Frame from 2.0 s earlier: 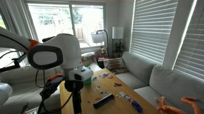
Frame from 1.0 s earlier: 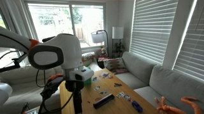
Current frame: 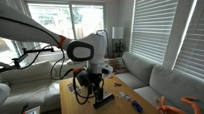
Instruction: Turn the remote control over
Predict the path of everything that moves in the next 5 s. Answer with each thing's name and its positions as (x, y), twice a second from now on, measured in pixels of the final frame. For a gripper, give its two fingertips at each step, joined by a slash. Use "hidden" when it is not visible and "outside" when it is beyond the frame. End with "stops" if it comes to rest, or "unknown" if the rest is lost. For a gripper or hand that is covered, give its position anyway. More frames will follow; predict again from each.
black remote control: (104, 101) (104, 101) (104, 101) (104, 101) (104, 101) (104, 101) (103, 98) (98, 94) (94, 92) (91, 90) (89, 89)
gripper: (97, 104)/(91, 95) (96, 110)/(90, 99) (97, 109)/(91, 99) (100, 111)/(93, 101) (100, 111)/(94, 103) (98, 109)/(95, 104) (96, 104)/(94, 99) (90, 97)/(89, 92) (84, 96)/(84, 90) (84, 95)/(85, 89) (81, 89)/(83, 83)

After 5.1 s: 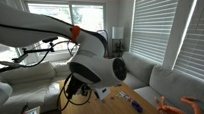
black remote control: (88, 88) (85, 87) hidden hidden hidden (83, 87) (84, 89) (85, 89) (85, 91) (86, 92) (88, 97)
gripper: (81, 89)/(83, 83) (77, 85)/(80, 80) (79, 87)/(83, 81) (78, 86)/(83, 80) (77, 85)/(83, 81) (78, 85)/(84, 81) (80, 87)/(86, 84) (80, 88)/(86, 85) (80, 89)/(86, 85) (82, 85)/(88, 82) (83, 84)/(88, 81)

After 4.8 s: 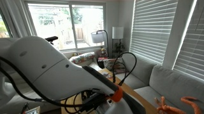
gripper: (83, 84)/(88, 81) (83, 85)/(89, 82) (85, 87)/(90, 85) (86, 89)/(92, 86) (86, 93)/(92, 90) (86, 97)/(92, 95) (87, 101)/(93, 99) (89, 103)/(100, 96) (92, 99)/(101, 89) (91, 97)/(96, 85) (87, 95)/(92, 83)

